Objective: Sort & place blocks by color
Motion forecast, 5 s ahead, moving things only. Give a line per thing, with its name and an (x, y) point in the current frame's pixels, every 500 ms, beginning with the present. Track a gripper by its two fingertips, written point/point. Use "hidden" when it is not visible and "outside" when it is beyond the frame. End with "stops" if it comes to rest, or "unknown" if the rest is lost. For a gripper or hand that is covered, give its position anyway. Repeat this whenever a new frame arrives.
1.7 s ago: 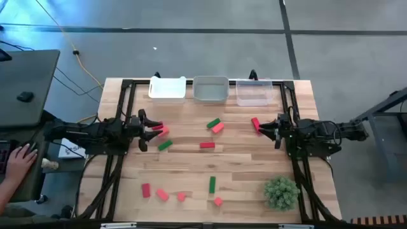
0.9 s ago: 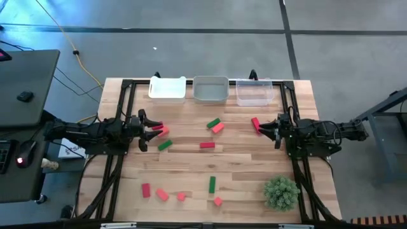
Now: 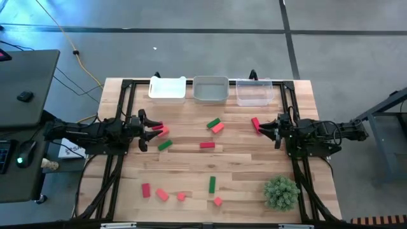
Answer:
robot's left gripper: (163, 125)/(163, 131) (163, 125)/(163, 131) (163, 125)/(163, 131) (163, 125)/(163, 131) (163, 125)/(163, 131) (163, 125)/(163, 130) (159, 119)/(159, 124) (157, 115)/(157, 120) (154, 115)/(155, 120) (159, 121)/(162, 126) (163, 133)/(166, 138)

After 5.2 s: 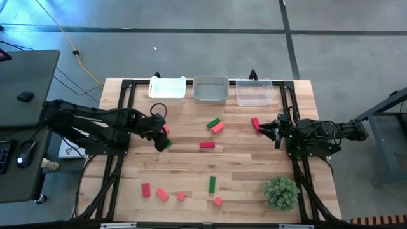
green rectangular block: (165, 145) hidden hidden hidden hidden hidden hidden (182, 107) hidden hidden hidden
robot's left gripper: (164, 136)/(167, 140) (164, 140)/(168, 144) (163, 142)/(167, 146) (162, 142)/(166, 147) (161, 144)/(165, 148) (163, 145)/(164, 147) (177, 139)/(179, 142) (181, 116)/(183, 119) (180, 93)/(181, 96) (168, 78)/(170, 79) (168, 83)/(170, 85)

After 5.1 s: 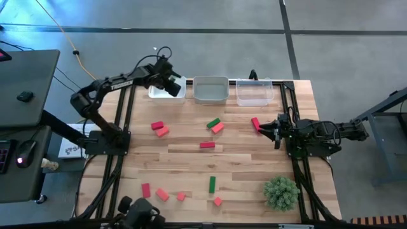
robot's left gripper: (168, 85)/(171, 87) (169, 90)/(171, 92) (169, 91)/(171, 93) (168, 91)/(172, 93) (171, 86)/(175, 88) (175, 73)/(179, 76) (177, 71)/(181, 75) (174, 73)/(177, 78) (171, 74)/(174, 79) stops
robot's right gripper: (258, 130)/(258, 127) (258, 130)/(258, 126) (258, 130)/(258, 126) (258, 130)/(258, 126) (258, 130)/(258, 126) (258, 125)/(259, 123) (265, 112)/(265, 109) (275, 100)/(276, 96) (269, 101)/(273, 98) (260, 115)/(264, 113) (255, 122)/(259, 120)

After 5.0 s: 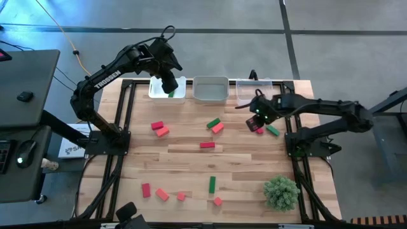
long red block: (257, 125) (257, 125) (257, 125) (257, 125) (257, 125) (257, 126) (252, 126) (250, 112) (250, 95) (252, 86) (256, 91)
robot's right gripper: (255, 122)/(259, 120) (253, 124)/(261, 120) (254, 129)/(261, 124) (255, 128)/(261, 124) (253, 128)/(260, 123) (255, 128)/(258, 126) (251, 127)/(254, 125) (240, 112)/(242, 110) (244, 89)/(246, 86) (250, 87)/(252, 84) (252, 90)/(255, 88)

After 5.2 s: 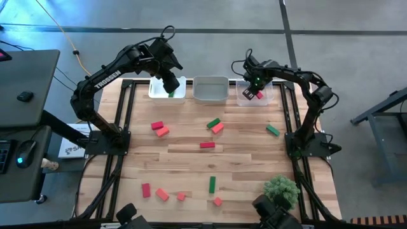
robot's left gripper: (172, 75)/(175, 80) (172, 75)/(175, 80) (172, 75)/(175, 80) (172, 75)/(175, 80) (169, 75)/(174, 80) (170, 83)/(176, 88) (169, 106)/(174, 112) (157, 121)/(161, 128) (154, 128)/(158, 135) (157, 130)/(161, 136) (158, 130)/(162, 136)
robot's right gripper: (253, 92)/(256, 90) (254, 93)/(256, 91) (253, 95)/(257, 91) (254, 94)/(258, 91) (253, 93)/(257, 90) (254, 84)/(258, 81) (251, 82)/(256, 79) (245, 87)/(250, 84) (241, 92)/(245, 90) stops

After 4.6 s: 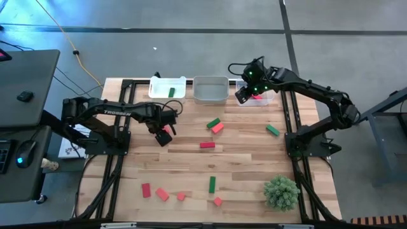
coral red block: (162, 132) (162, 132) (162, 132) (163, 131) (163, 131) (167, 129) (180, 123) (192, 116) (197, 112) (199, 111) (203, 110)
robot's left gripper: (157, 130)/(161, 136) (157, 129)/(162, 135) (157, 128)/(162, 133) (157, 130)/(161, 135) (158, 131)/(161, 134) (163, 131)/(165, 134) (180, 124)/(182, 127) (192, 116)/(194, 119) (196, 111)/(197, 115) (198, 112)/(198, 117) (203, 111)/(203, 116)
robot's right gripper: (240, 94)/(245, 91) (240, 94)/(244, 91) (240, 94)/(244, 91) (240, 94)/(245, 91) (240, 94)/(245, 91) (238, 96)/(242, 93) (228, 94)/(231, 91) (217, 87)/(219, 82) (213, 97)/(212, 89) (209, 107)/(208, 98) (208, 109)/(207, 100)

